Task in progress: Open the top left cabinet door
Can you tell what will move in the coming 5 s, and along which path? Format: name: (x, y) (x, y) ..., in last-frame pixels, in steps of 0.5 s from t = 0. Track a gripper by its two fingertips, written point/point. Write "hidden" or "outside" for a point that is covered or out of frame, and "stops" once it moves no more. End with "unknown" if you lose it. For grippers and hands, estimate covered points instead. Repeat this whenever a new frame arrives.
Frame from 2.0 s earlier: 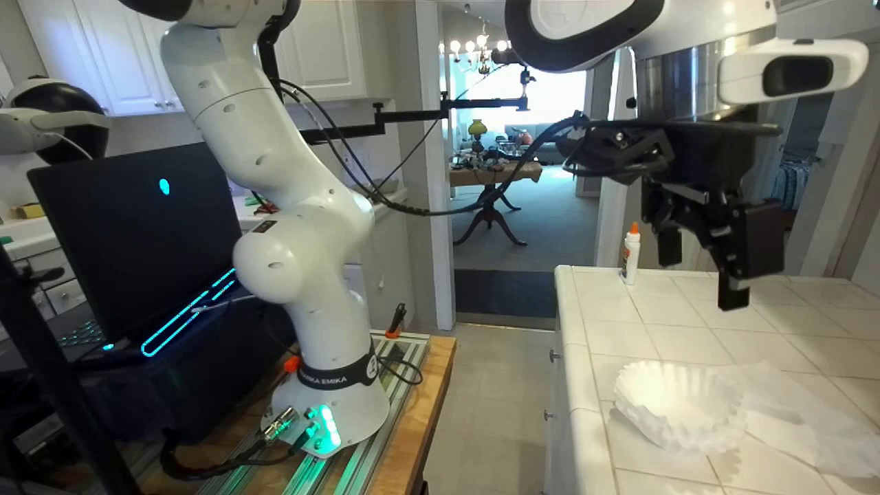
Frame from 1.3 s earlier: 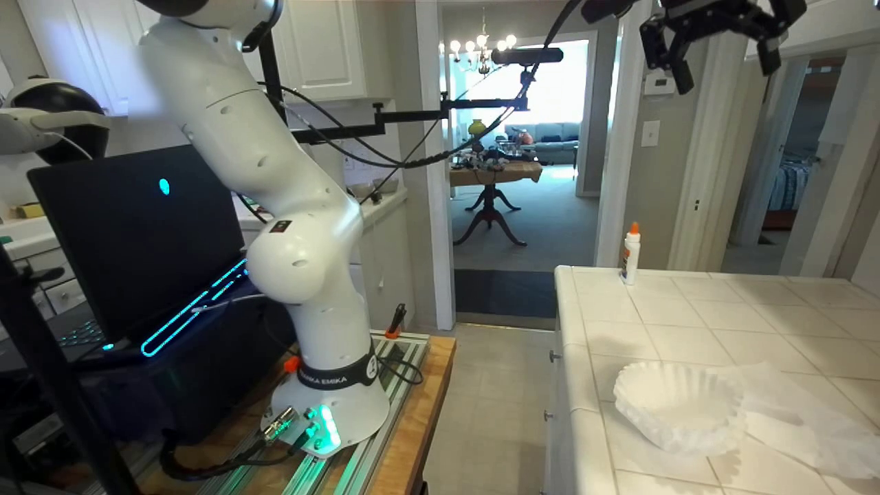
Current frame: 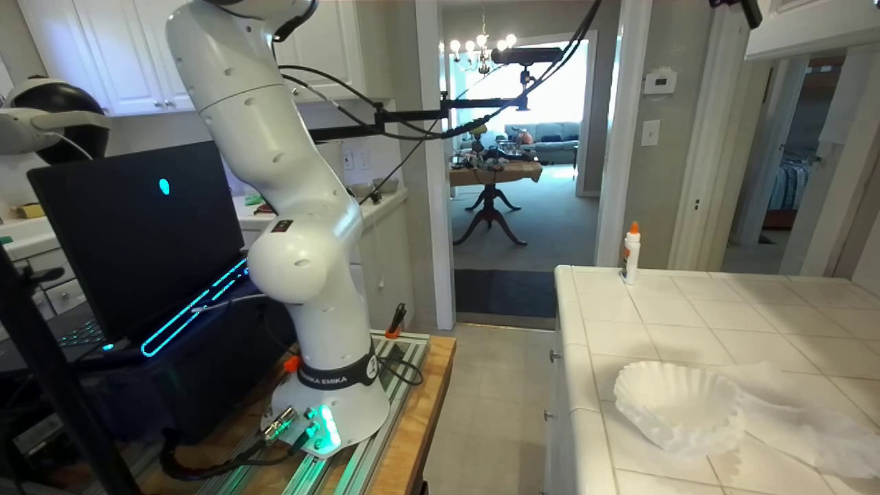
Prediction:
white cabinet door: (817, 23) (817, 23) (817, 23) (817, 23) (816, 23) (814, 23) (794, 25) (762, 28) (725, 30) (697, 32) (680, 33)
gripper: outside/(765, 23) outside/(814, 17) outside/(832, 15) outside/(846, 15) outside/(875, 3) outside/(862, 4) (833, 1)/(812, 9) (765, 11)/(749, 18) (686, 24)/(676, 29) (635, 33)/(628, 38) (606, 38)/(582, 57)

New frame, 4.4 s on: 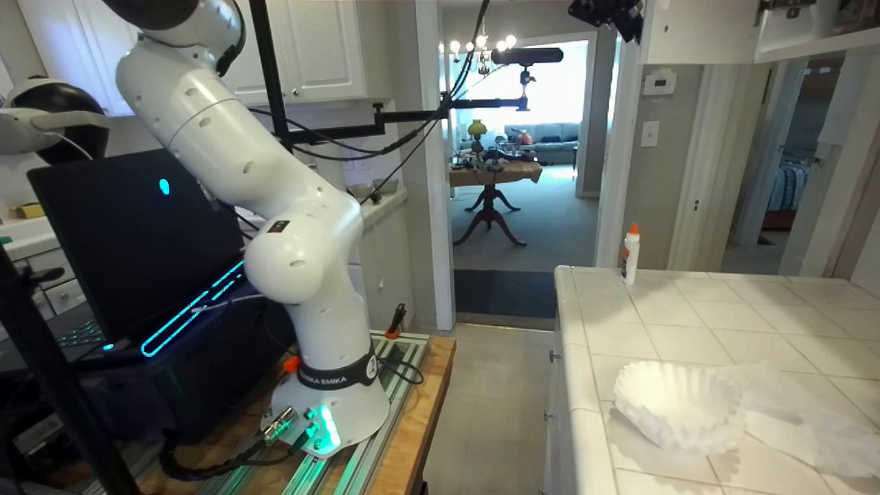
white cabinet door: (701, 32) (682, 33) (674, 33) (668, 34) (667, 34) (664, 34) stops
gripper: (644, 32)/(636, 36) (610, 38)/(590, 53) (595, 40)/(558, 71) (582, 42)/(546, 75) (578, 42)/(543, 76) (577, 23)/(548, 58) outside outside outside outside outside

